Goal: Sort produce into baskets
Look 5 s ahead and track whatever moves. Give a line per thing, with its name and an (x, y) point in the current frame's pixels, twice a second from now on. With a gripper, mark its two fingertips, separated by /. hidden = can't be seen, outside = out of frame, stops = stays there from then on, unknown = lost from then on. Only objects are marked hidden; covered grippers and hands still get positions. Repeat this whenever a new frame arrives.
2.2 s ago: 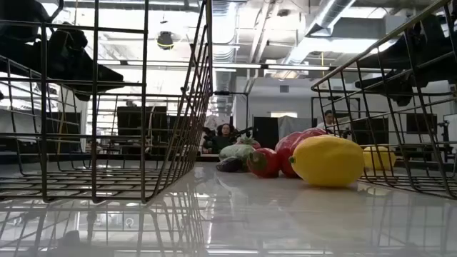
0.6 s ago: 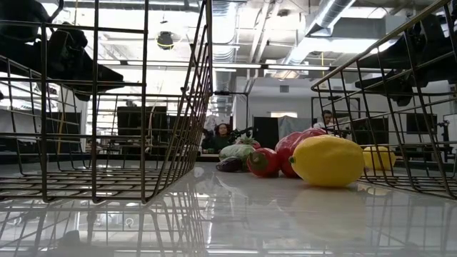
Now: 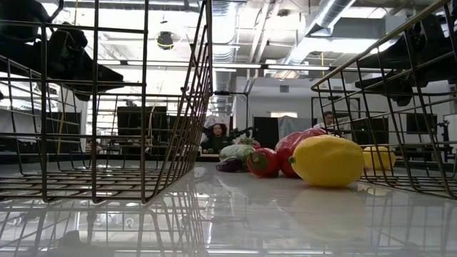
robot's left gripper: (125, 84)/(124, 79) (125, 84)/(124, 79) (126, 83)/(125, 75) (126, 64)/(123, 55) (121, 25)/(117, 14) outside (110, 4)/outside (126, 13)/(124, 2) (127, 27)/(126, 17) (126, 20)/(125, 10) (126, 21)/(125, 11)
robot's right gripper: (357, 66)/(356, 85) (357, 66)/(356, 85) (357, 66)/(356, 85) (356, 58)/(355, 80) (351, 76)/(358, 89) (338, 110)/(351, 117) (307, 100)/(320, 104) (262, 112)/(274, 115) (251, 149)/(264, 147) (256, 158)/(267, 155) (265, 158)/(271, 157)

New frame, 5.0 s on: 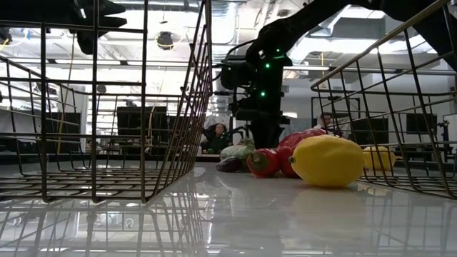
yellow corn cob: hidden hidden (293, 63) (341, 100) (389, 138) (421, 163) (426, 166) stops
yellow lemon: (378, 158) (378, 158) (378, 158) (378, 158) (378, 158) (378, 158) (378, 158) (378, 158) (377, 158) (373, 141) (334, 89)
robot's right gripper: (265, 158)/(271, 157) (262, 115)/(266, 114) (293, 30)/(296, 37) (395, 20)/(392, 29) (430, 42)/(425, 58) (339, 73)/(346, 75) (351, 123)/(358, 119) (375, 143)/(378, 137) (377, 158)/(377, 152) (390, 159)/(388, 154) (333, 89)/(338, 93)

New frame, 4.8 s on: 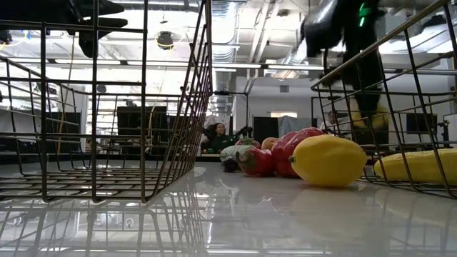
yellow lemon: (369, 116) (282, 48) (176, 68) (87, 141) (84, 152) (91, 152) stops
robot's right gripper: (368, 121)/(370, 118) (267, 29)/(270, 48) (185, 22)/(193, 46) (229, 63)/(233, 75) (265, 99)/(266, 103) (283, 98)/(281, 100) (318, 129)/(323, 124) (325, 134)/(332, 131) (328, 154)/(335, 147) (338, 143)/(343, 137) (296, 45)/(304, 64)

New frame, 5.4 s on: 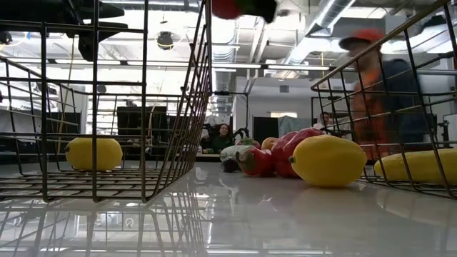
yellow corn cob: (426, 166) (426, 166) (426, 166) (426, 166) (426, 166) (426, 166) (426, 166) (426, 166) (453, 169) (448, 165) (446, 162)
red tomato: (227, 2) (179, 67) (132, 131) (126, 145) (131, 146) (133, 146) (135, 147) stops
round orange fruit: (273, 150) (273, 150) (273, 150) (273, 150) (273, 150) (277, 150) (277, 119) (323, 56) (414, 141) (418, 152) (417, 153)
robot's right gripper: outside/(216, 11) (190, 18)/(199, 46) (246, 92)/(254, 96) (279, 113)/(278, 113) (265, 124)/(269, 119) (281, 162)/(277, 147) (275, 134)/(273, 125) (321, 60)/(316, 71) (350, 50)/(345, 62) (332, 108)/(338, 111) (337, 147)/(348, 150)

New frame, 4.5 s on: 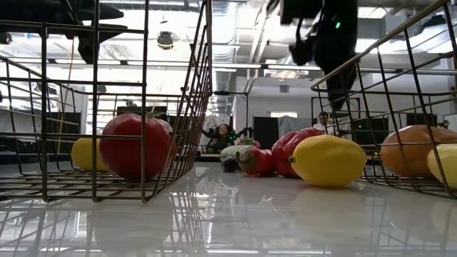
small green fruit: hidden hidden hidden hidden (288, 81) (255, 75) (201, 64) hidden hidden hidden hidden
robot's right gripper: (332, 108)/(338, 111) (337, 147)/(348, 150) (340, 160)/(349, 159) (343, 155)/(347, 155) (305, 100)/(309, 103) (214, 22)/(219, 39) (200, 32)/(205, 56) (265, 93)/(265, 101) (260, 121)/(255, 123) (283, 135)/(284, 135) (302, 135)/(313, 139)

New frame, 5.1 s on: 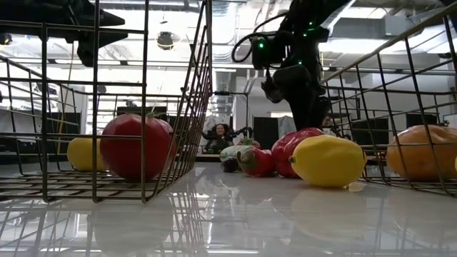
robot's right gripper: (302, 133)/(313, 139) (299, 140)/(314, 148) (320, 166)/(331, 164) (334, 162)/(337, 160) (324, 143)/(325, 143) (336, 148)/(332, 143) (363, 165)/(355, 154) (355, 174)/(349, 164) (329, 163)/(327, 155) (309, 167)/(310, 159) (312, 165)/(313, 160)

